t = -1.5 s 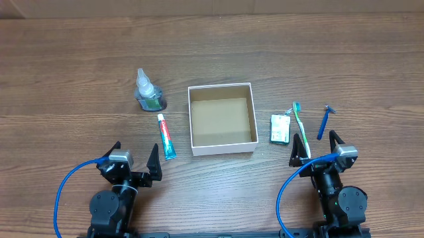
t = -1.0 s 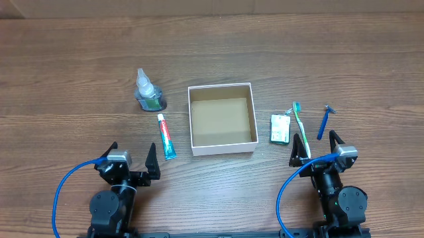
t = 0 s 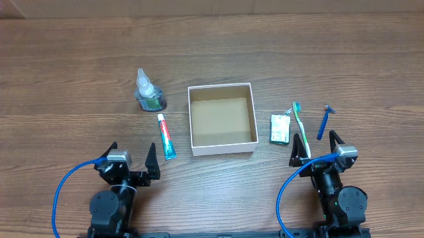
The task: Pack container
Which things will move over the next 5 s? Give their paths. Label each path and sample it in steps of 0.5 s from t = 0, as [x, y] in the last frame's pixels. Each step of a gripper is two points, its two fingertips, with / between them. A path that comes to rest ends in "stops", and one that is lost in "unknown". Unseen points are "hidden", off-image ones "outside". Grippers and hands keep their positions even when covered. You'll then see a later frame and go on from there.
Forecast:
robot's left gripper: [118, 143]/[152, 145] [118, 143]/[152, 145] [127, 139]/[161, 144] [114, 131]/[154, 151] [45, 68]/[108, 75] [94, 26]/[140, 27] [126, 53]/[161, 54] [137, 67]/[162, 67] [143, 70]/[156, 70] [134, 73]/[154, 73] [135, 80]/[156, 79]

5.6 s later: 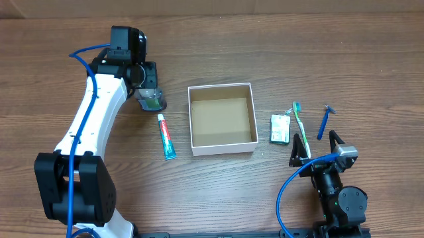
clear pump soap bottle: [150, 94] [150, 94] [150, 94] [149, 94] [148, 92] [161, 89] [203, 100] [210, 97] [207, 98] hidden hidden
robot's left gripper: [139, 76]/[153, 76] [137, 77]/[155, 76] [139, 78]/[152, 77] [141, 79]/[149, 78] [136, 75]/[144, 74] [156, 65]/[165, 65] [194, 69]/[204, 68] [200, 73]/[209, 72] [203, 77]/[211, 76] [200, 75]/[209, 73] [197, 77]/[208, 75]

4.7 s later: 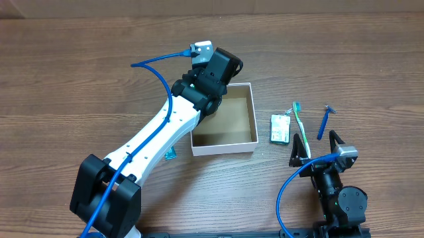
toothpaste tube: [166, 137] [166, 137] [166, 137] [166, 137] [166, 137] [166, 137] [166, 137] [166, 137] [165, 137] [159, 140] [156, 141]
robot's left gripper: [199, 75]/[208, 74] [194, 77]/[209, 75] [189, 67]/[214, 67] [128, 90]/[169, 88] [135, 119]/[172, 117] [147, 132]/[175, 130] [158, 141]/[177, 137] [155, 138]/[171, 134] [156, 138]/[170, 134] [153, 136]/[161, 134] [138, 113]/[157, 108]

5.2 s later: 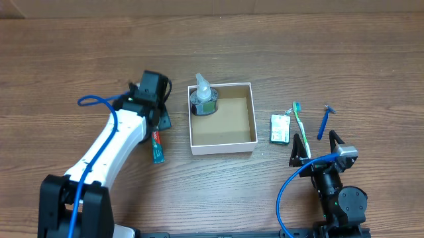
toothpaste tube: [156, 141] [157, 141] [158, 139] [170, 123] [174, 121] [174, 121] [174, 121] [172, 121] [167, 123] [169, 121] [194, 113]
robot's left gripper: [142, 124]/[160, 119] [152, 139]/[161, 136] [157, 135]/[157, 135] [163, 102]/[168, 101] [195, 100]/[205, 100] [147, 106]/[177, 96] [153, 113]/[180, 106] [156, 119]/[177, 114] [165, 117]/[168, 117] [160, 108]/[165, 108] [197, 100]/[203, 99]

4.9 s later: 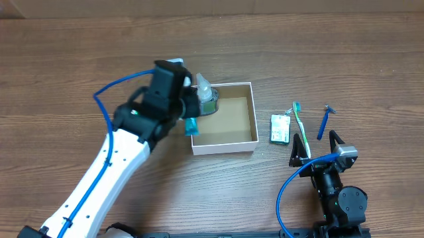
toothpaste tube: [189, 112] [212, 117] [229, 121] [242, 122] stops
robot's left gripper: [189, 98]/[194, 97] [210, 105]/[216, 104] [204, 106]/[220, 105] [168, 108]/[186, 105] [95, 126]/[131, 106] stops
robot's right gripper: [297, 135]/[331, 132] [297, 135]/[331, 132] [297, 135]/[331, 132] [297, 135]/[331, 132] [297, 135]/[331, 132] [297, 135]/[331, 132] [292, 138]/[325, 134] [293, 121]/[327, 122] [271, 119]/[301, 123] [271, 121]/[300, 124] [281, 122]/[311, 126]

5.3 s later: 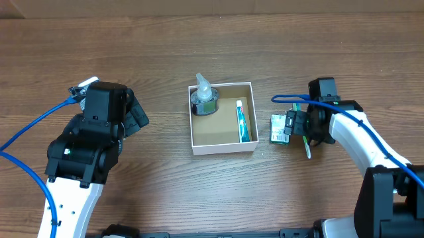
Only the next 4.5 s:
green and white soap packet: [280, 129] [280, 129] [280, 129] [280, 129] [283, 130] [269, 125] [243, 118] [225, 116] [220, 122] [216, 128]
robot's right gripper: [289, 128]/[319, 134] [279, 131]/[304, 133] [269, 128]/[293, 128] [270, 128]/[289, 129] [276, 132]/[290, 133] [284, 107]/[299, 108] [247, 108]/[262, 107] [211, 116]/[226, 114] [210, 122]/[224, 120] [205, 128]/[224, 125]

